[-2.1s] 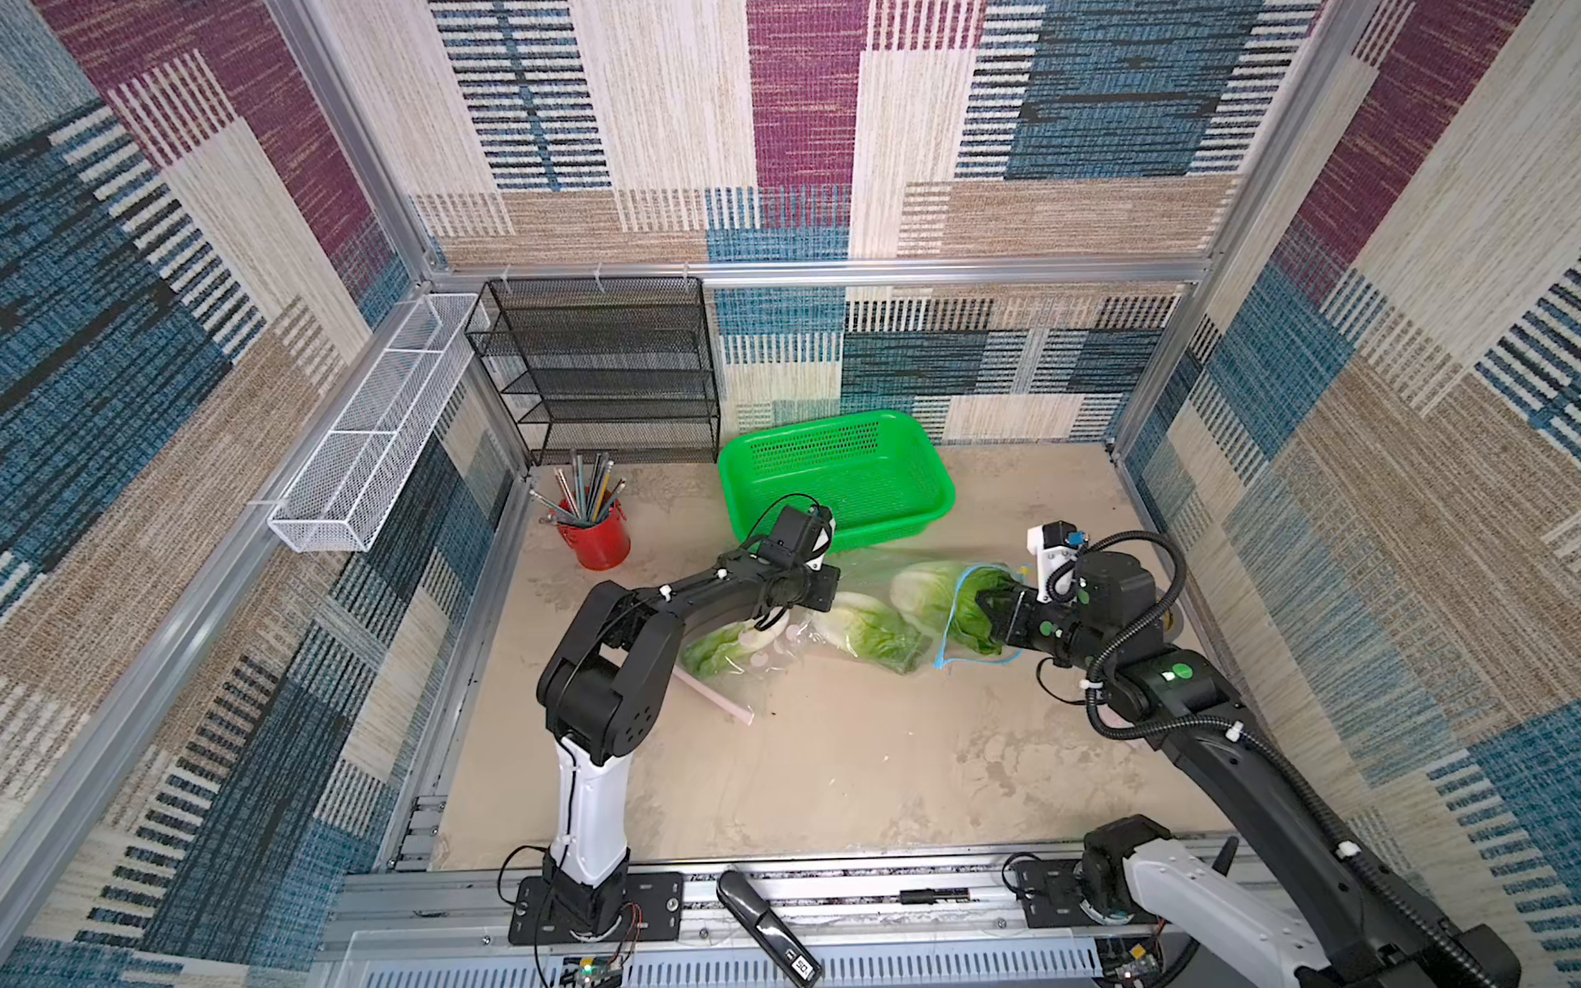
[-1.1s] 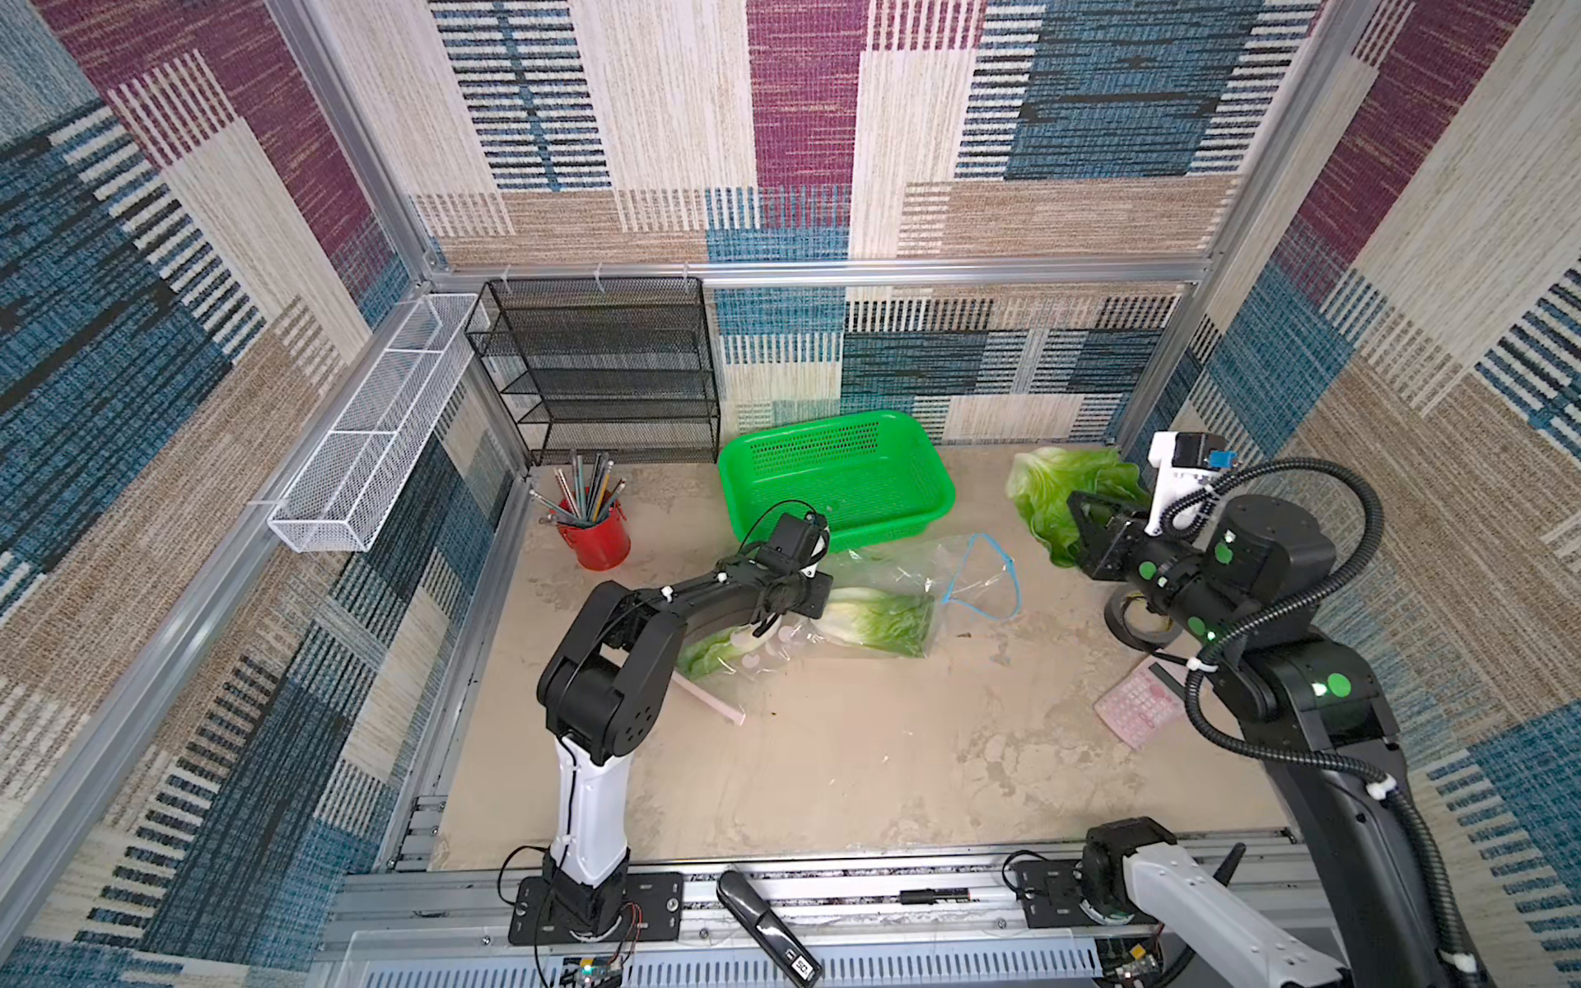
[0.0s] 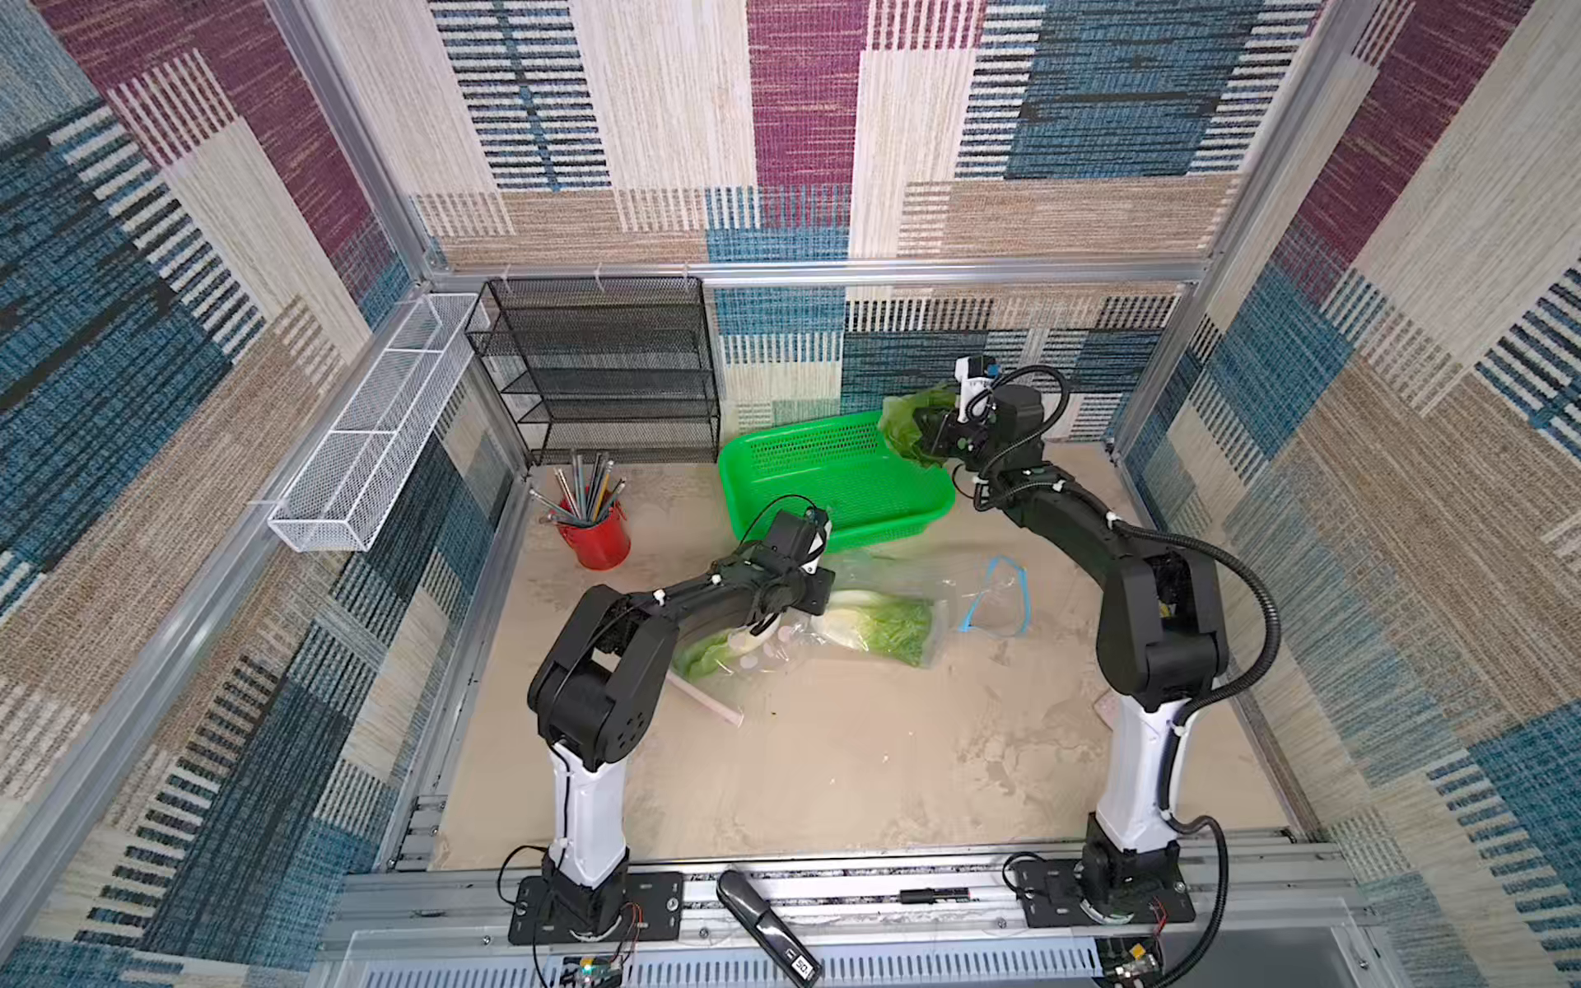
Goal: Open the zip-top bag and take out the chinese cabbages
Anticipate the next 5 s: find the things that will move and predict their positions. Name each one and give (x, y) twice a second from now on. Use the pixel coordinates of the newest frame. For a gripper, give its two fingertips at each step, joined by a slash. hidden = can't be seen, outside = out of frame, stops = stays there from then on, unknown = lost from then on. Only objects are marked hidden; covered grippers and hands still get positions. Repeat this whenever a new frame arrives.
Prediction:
chinese cabbage: (921, 425) (899, 459) (897, 472) (887, 484) stops
robot's right gripper: (915, 411)/(917, 411) (902, 444)/(903, 444) (891, 448)/(920, 455) (933, 439)/(980, 436) (1015, 542)/(1047, 542) (1017, 598)/(1038, 603) (994, 612)/(1007, 617) (970, 614)/(984, 621) (950, 619)/(960, 628) stops

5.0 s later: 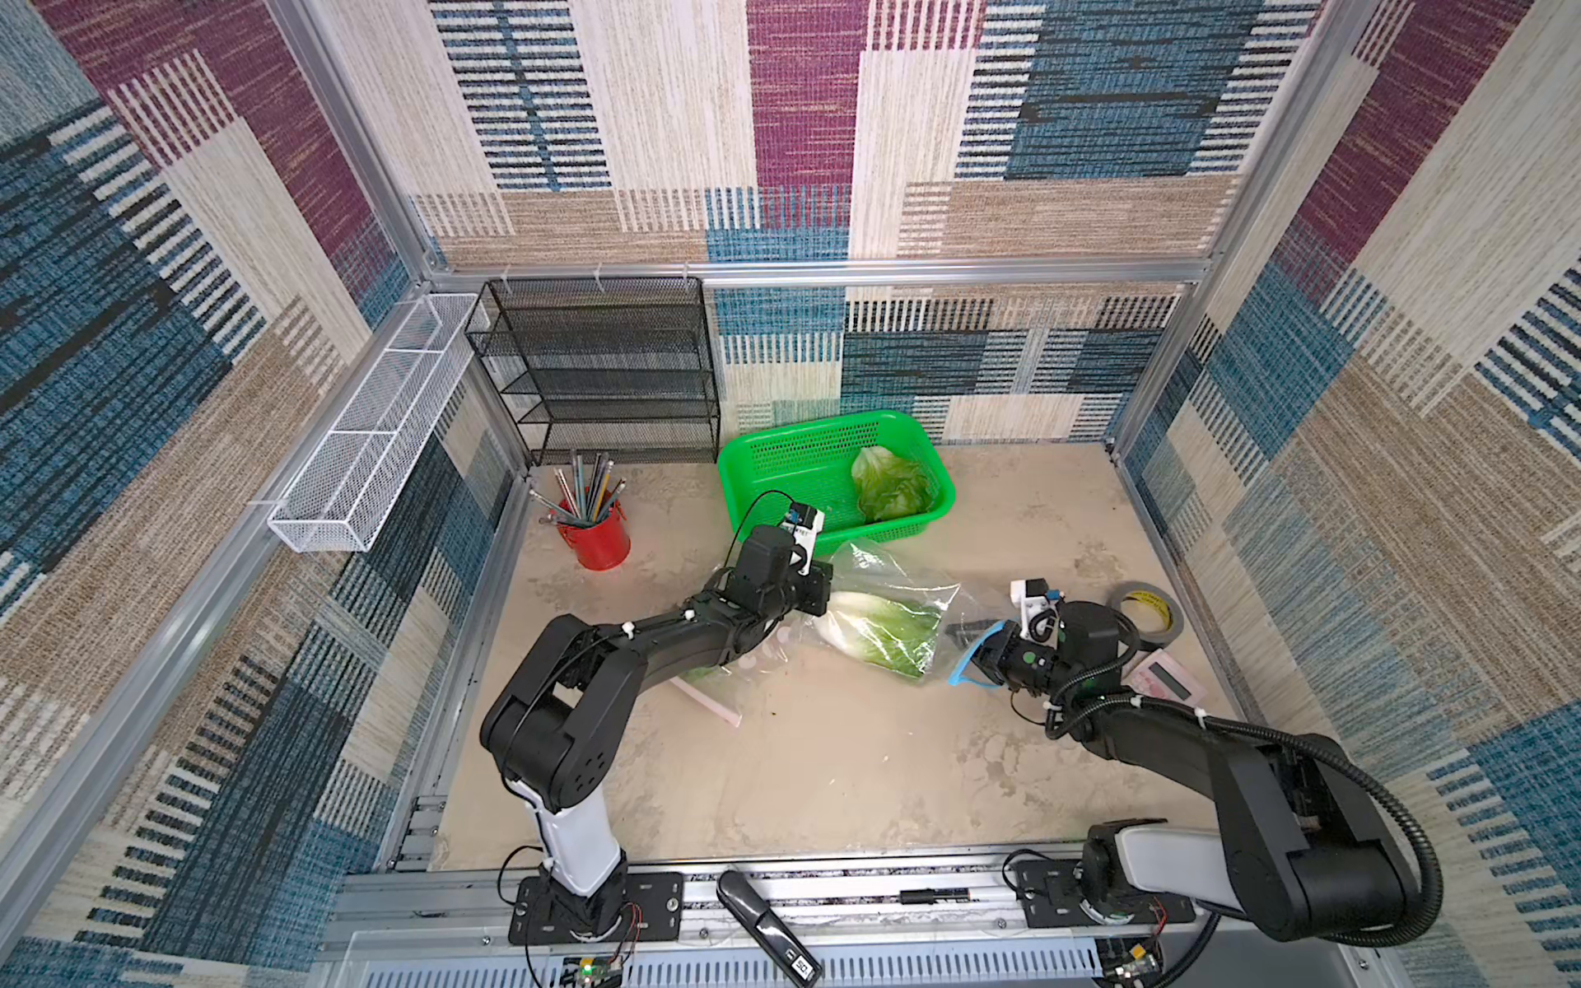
chinese cabbage: (882, 632) (884, 632) (885, 632) (886, 629) (881, 624) (880, 622) (890, 618) (910, 614) (955, 591) (1009, 557) (1065, 489)
robot's left gripper: (831, 569)/(833, 570) (840, 571)/(842, 572) (845, 566)/(846, 566) (846, 563)/(847, 563) (848, 563)/(849, 564) (843, 561)/(844, 561) (829, 565)/(831, 565) (818, 566)/(819, 566) (804, 573)/(806, 573) (796, 566)/(797, 566) (822, 561)/(824, 561)
robot's right gripper: (947, 630)/(955, 639) (941, 623)/(949, 636) (941, 634)/(946, 646) (935, 626)/(939, 635) (921, 621)/(923, 629) (920, 616)/(921, 617) (935, 611)/(935, 612) (956, 602)/(956, 603) (987, 583)/(988, 583) (1042, 547)/(1042, 547) (1098, 480)/(1099, 480)

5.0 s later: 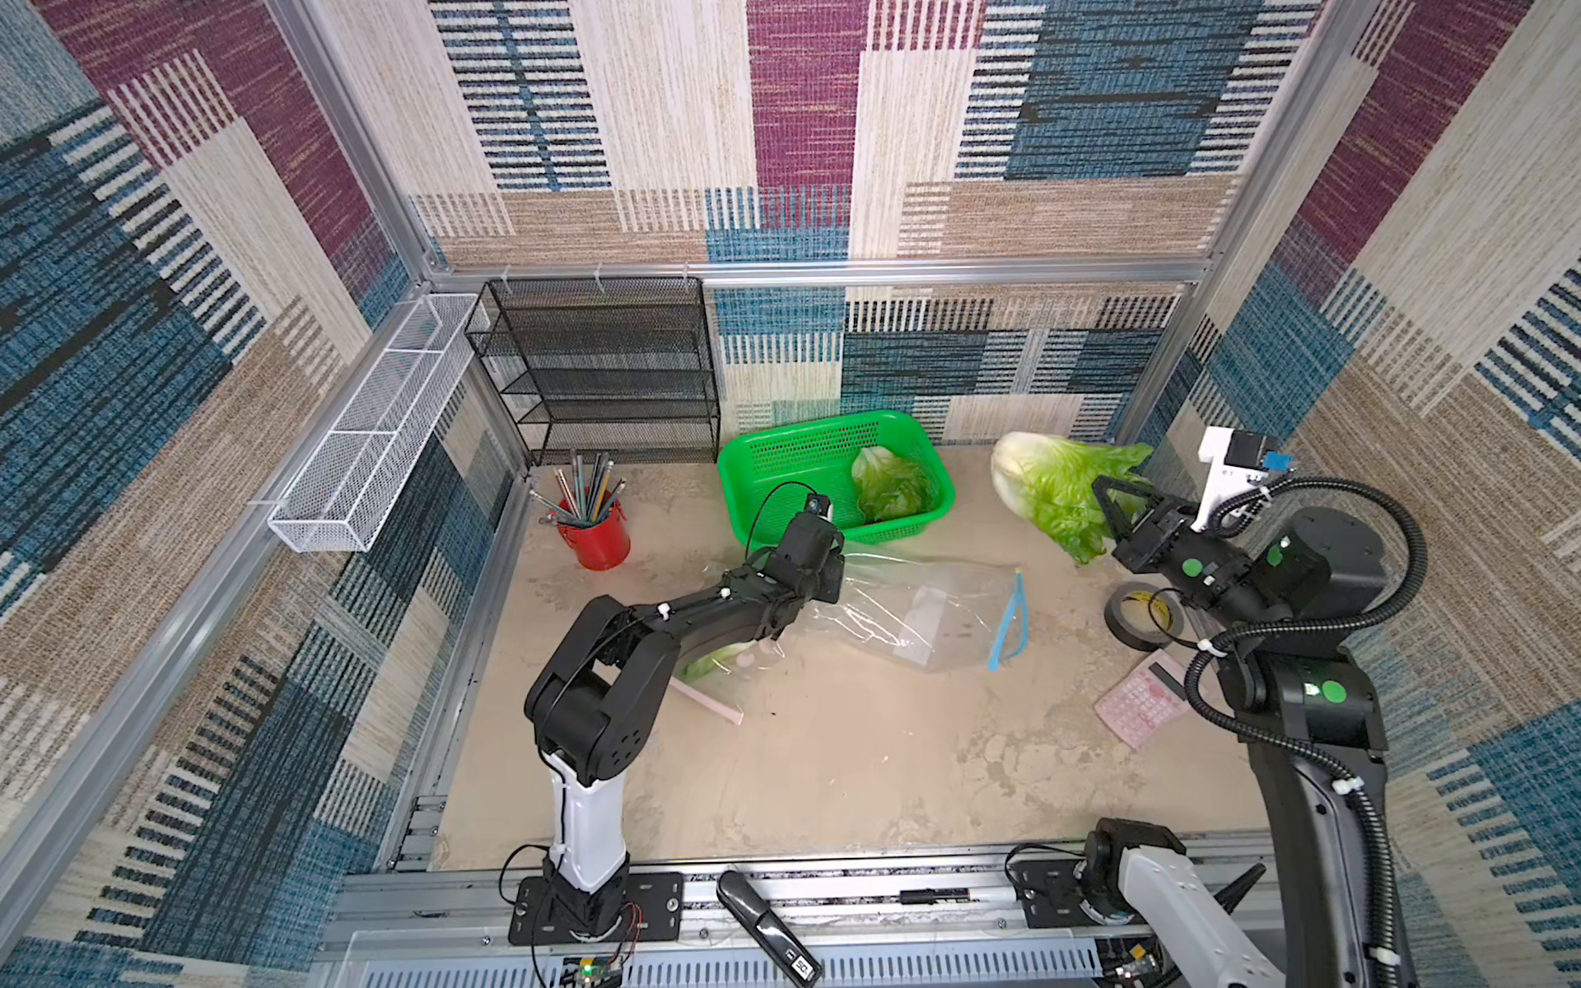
chinese cabbage: (1065, 489) (1057, 492) (956, 469) (855, 447) (842, 463) (837, 474) stops
clear bag with blue zip: (919, 610) (973, 613) stops
robot's left gripper: (822, 561)/(824, 561) (883, 548)/(884, 548) (818, 524)/(876, 531) (665, 561)/(731, 552) (611, 606)/(676, 587) (575, 639)/(633, 604) (555, 662)/(604, 614) (541, 682)/(580, 626) (540, 681)/(578, 625) (541, 677)/(579, 622) (551, 673)/(588, 623)
robot's right gripper: (1098, 480)/(1099, 480) (1079, 478)/(1080, 479) (961, 445)/(962, 446) (853, 428)/(854, 429) (842, 447)/(842, 448) (828, 454)/(855, 463) (755, 483)/(794, 471) (682, 649)/(710, 616) (680, 727)/(699, 690) (710, 720)/(721, 692) (761, 679)/(762, 677)

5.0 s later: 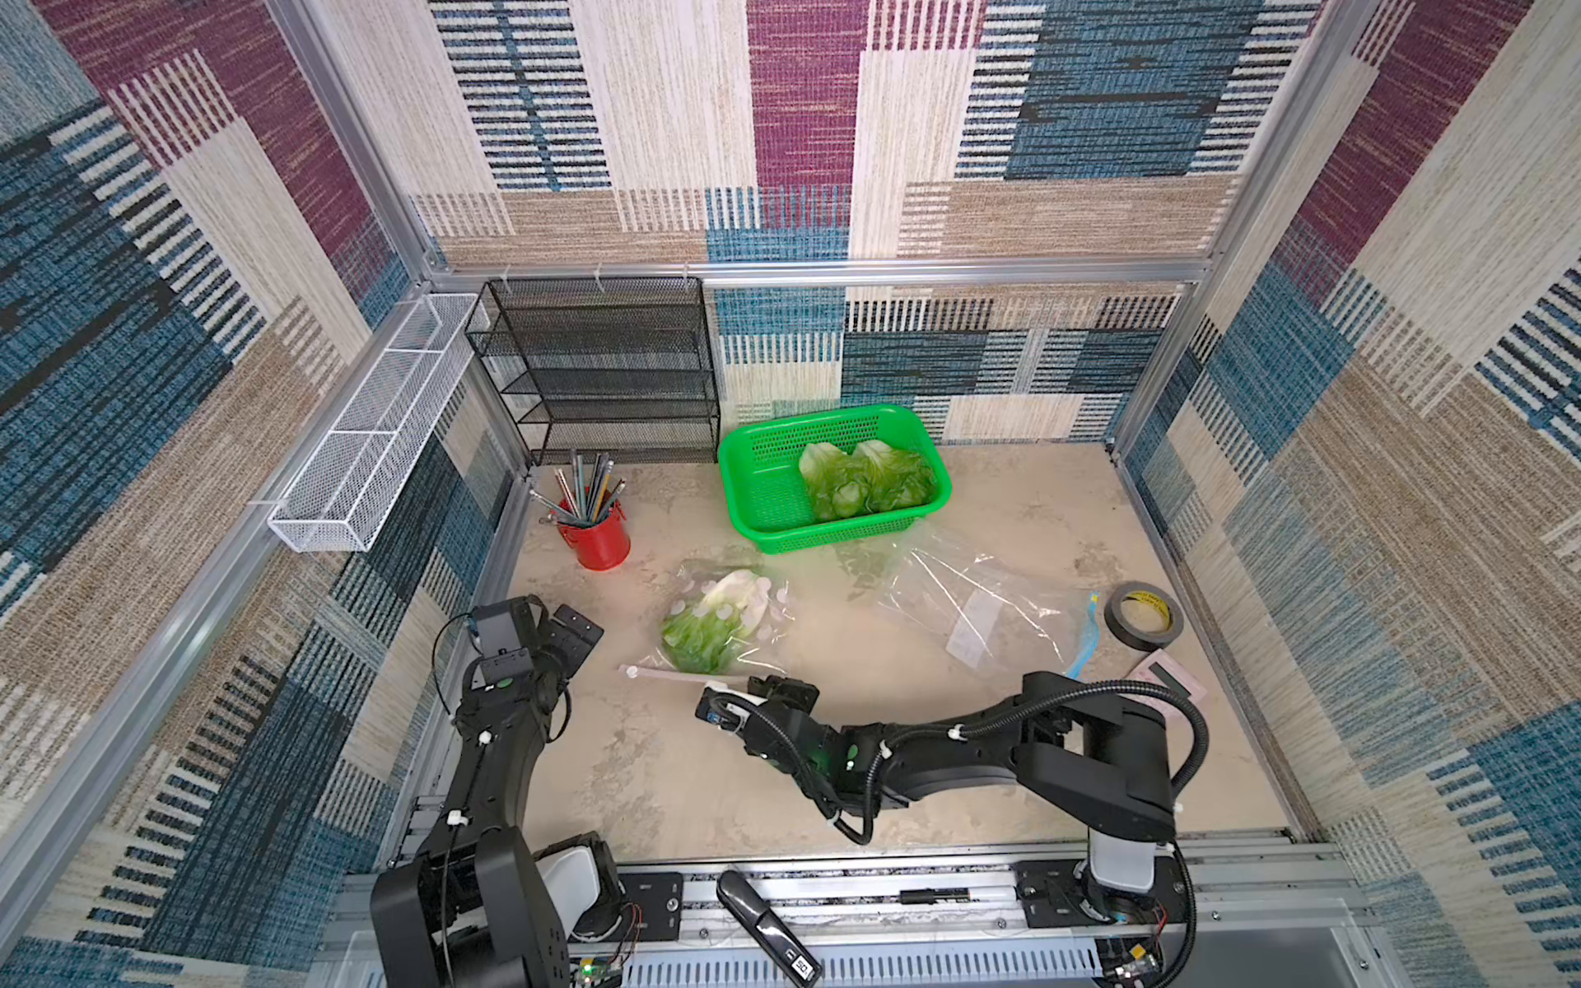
chinese cabbage: (716, 625) (714, 625) (714, 625) (714, 625) (714, 624) (720, 617) (735, 610) (767, 612) (793, 619) (803, 616) (808, 615)
clear bag with pink zip: (719, 630) (719, 627) (719, 627) (719, 627) (719, 626) (725, 622) (740, 617) (774, 615) (800, 617) (812, 613) (818, 613)
robot's left gripper: (549, 674)/(586, 622) (598, 672)/(630, 632) (610, 683)/(640, 642) (586, 695)/(616, 643) (583, 692)/(609, 639) (580, 687)/(607, 635) (581, 678)/(607, 631) (625, 627)/(663, 605) (693, 590)/(726, 598) (740, 575)/(762, 596) (750, 578)/(766, 593)
robot's right gripper: (754, 680)/(756, 677) (803, 663)/(808, 655) (726, 707)/(737, 677) (662, 718)/(665, 693) (667, 701)/(667, 678) (674, 669)/(674, 660) (692, 645)/(692, 644) (748, 621)/(748, 620) (782, 610)/(783, 610) (798, 598)/(798, 598) (799, 594)/(800, 593)

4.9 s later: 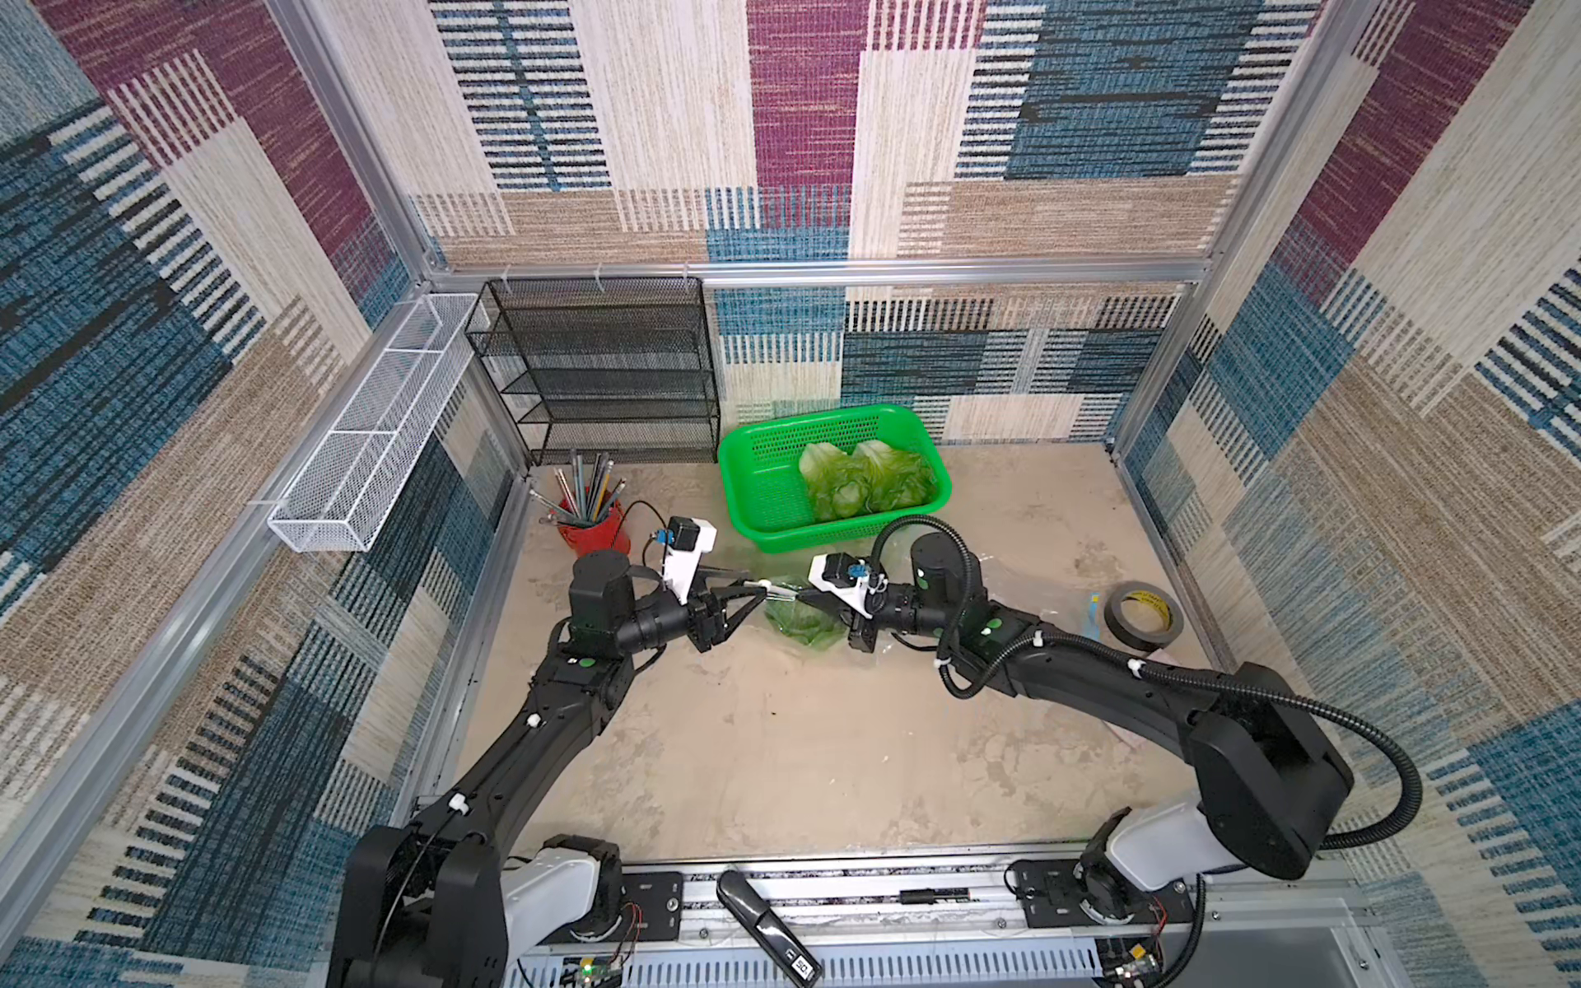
robot's right gripper: (799, 596)/(799, 595) (799, 593)/(800, 593) (800, 593)/(800, 592) (792, 600)/(798, 575) (771, 602)/(774, 572) (763, 598)/(765, 579) stops

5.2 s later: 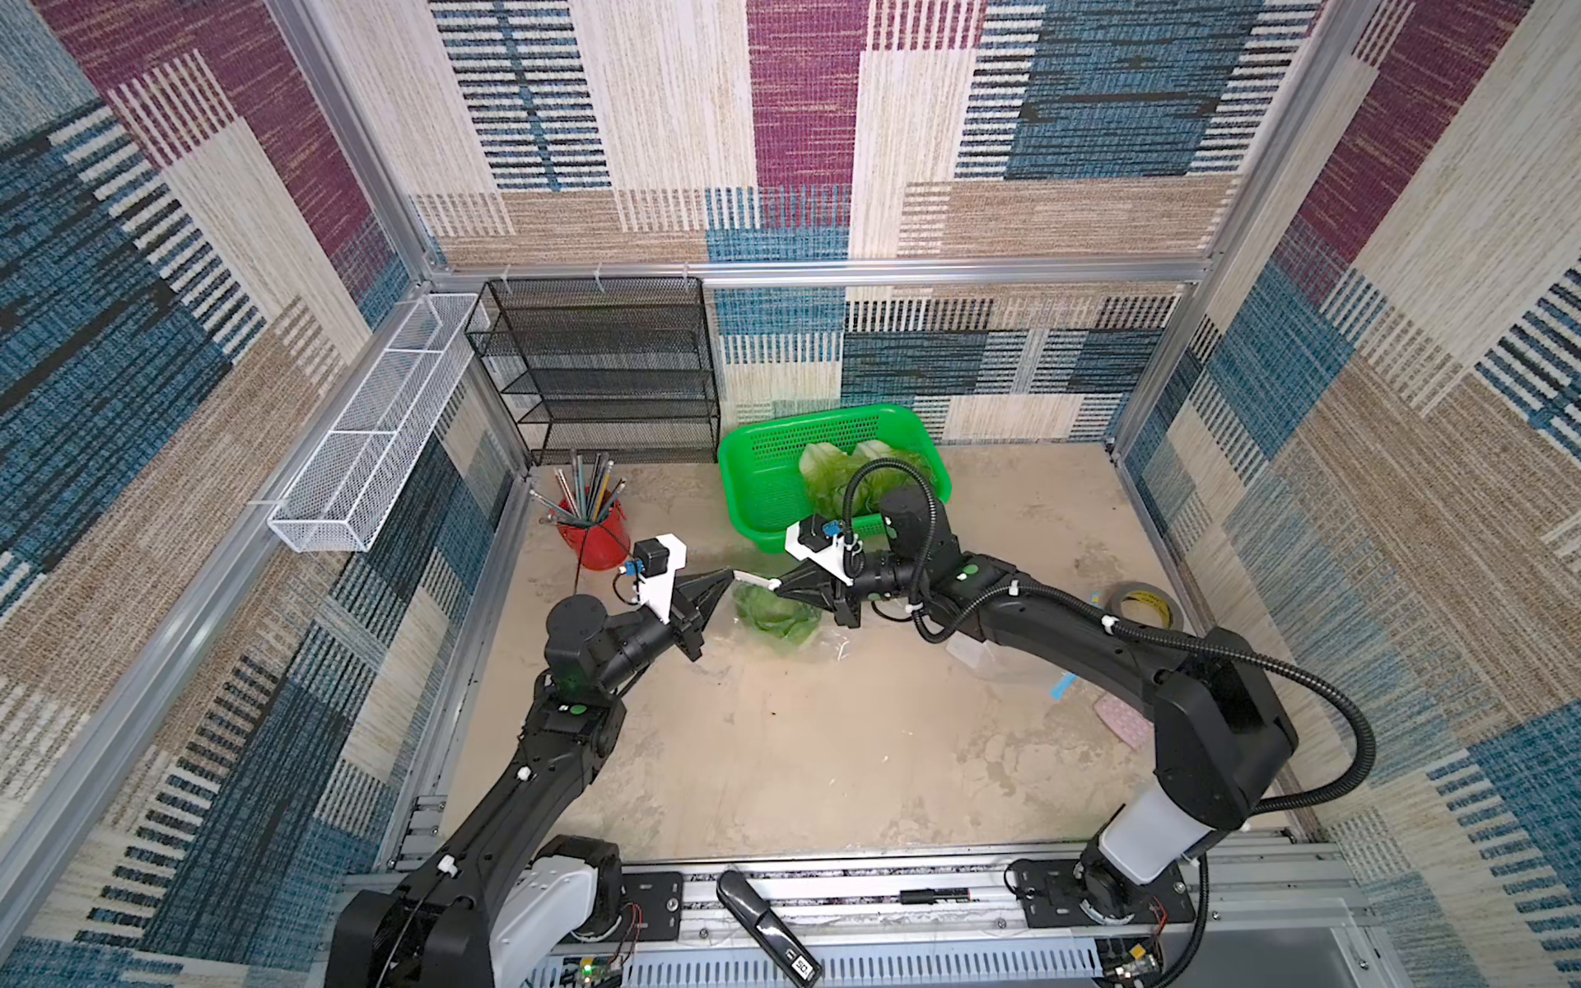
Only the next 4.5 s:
chinese cabbage: (778, 615) (754, 612) (734, 608) (736, 606) (746, 603) (764, 617) (776, 628) (782, 634) stops
clear bag with pink zip: (790, 615) (771, 612) (756, 608) (756, 606) (764, 597) (778, 611) (789, 623) stops
robot's left gripper: (728, 571)/(730, 573) (694, 556)/(696, 557) (677, 548)/(679, 549) (680, 547)/(681, 548) (700, 554)/(702, 555) (727, 572)/(728, 574) (750, 586)/(751, 587) (759, 590)/(761, 592) stops
robot's right gripper: (778, 589)/(778, 585) (813, 595)/(815, 590) (850, 607)/(852, 602) (858, 607)/(860, 603) (850, 591)/(851, 587) (845, 577)/(850, 567) (845, 578)/(857, 554) (829, 589)/(833, 575) (823, 606)/(826, 595) (816, 613)/(820, 600)

